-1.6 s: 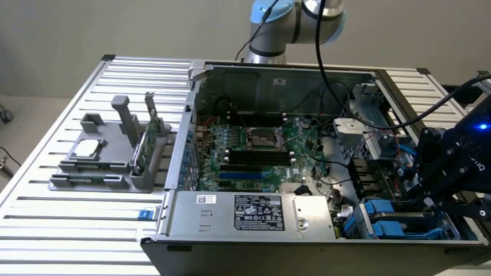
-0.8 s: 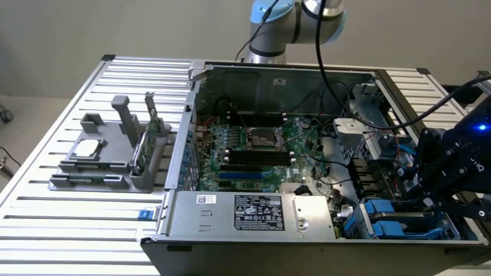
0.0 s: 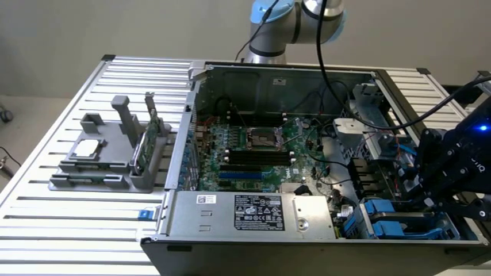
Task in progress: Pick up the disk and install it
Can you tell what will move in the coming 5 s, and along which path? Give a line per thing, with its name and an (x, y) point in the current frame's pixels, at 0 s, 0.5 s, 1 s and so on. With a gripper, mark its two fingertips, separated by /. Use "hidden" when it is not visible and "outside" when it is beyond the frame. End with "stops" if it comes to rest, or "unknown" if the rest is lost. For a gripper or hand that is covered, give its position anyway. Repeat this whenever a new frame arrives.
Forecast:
black robot gripper: (406, 195)/(411, 205) (405, 195)/(410, 205) (403, 195)/(409, 205) (402, 195)/(407, 205) (404, 193)/(409, 205) (406, 191)/(412, 203) (411, 186)/(417, 198) (418, 181)/(424, 193) (422, 175)/(428, 187) (421, 169)/(428, 182) (411, 166)/(417, 177)

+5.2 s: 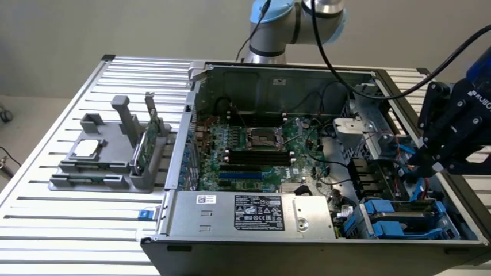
black robot gripper: (407, 164)/(413, 175) (405, 166)/(410, 177) (402, 168)/(408, 179) (399, 170)/(406, 181) (398, 170)/(404, 181) (396, 170)/(403, 181) (395, 170)/(401, 181) (394, 170)/(400, 181) (393, 171)/(399, 182) (394, 173)/(400, 184) (394, 178)/(400, 188)

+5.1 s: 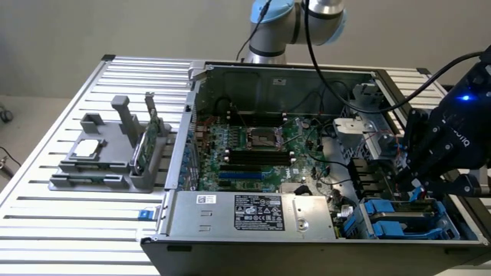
black robot gripper: (394, 179)/(400, 189) (394, 183)/(400, 194) (395, 186)/(401, 197) (396, 188)/(401, 199) (397, 190)/(402, 201) (397, 192)/(403, 202) stops

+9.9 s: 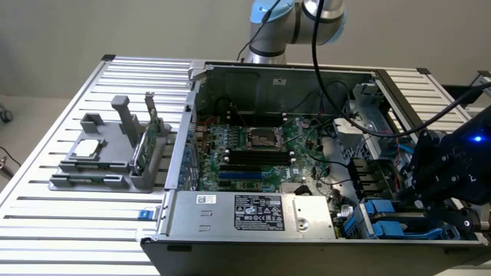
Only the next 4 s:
black robot gripper: (397, 196)/(403, 207) (397, 196)/(402, 207) (398, 196)/(403, 207) (400, 196)/(405, 208) (396, 195)/(401, 206) (393, 193)/(398, 205) (389, 192)/(394, 203) (386, 190)/(392, 201) (384, 189)/(389, 199)

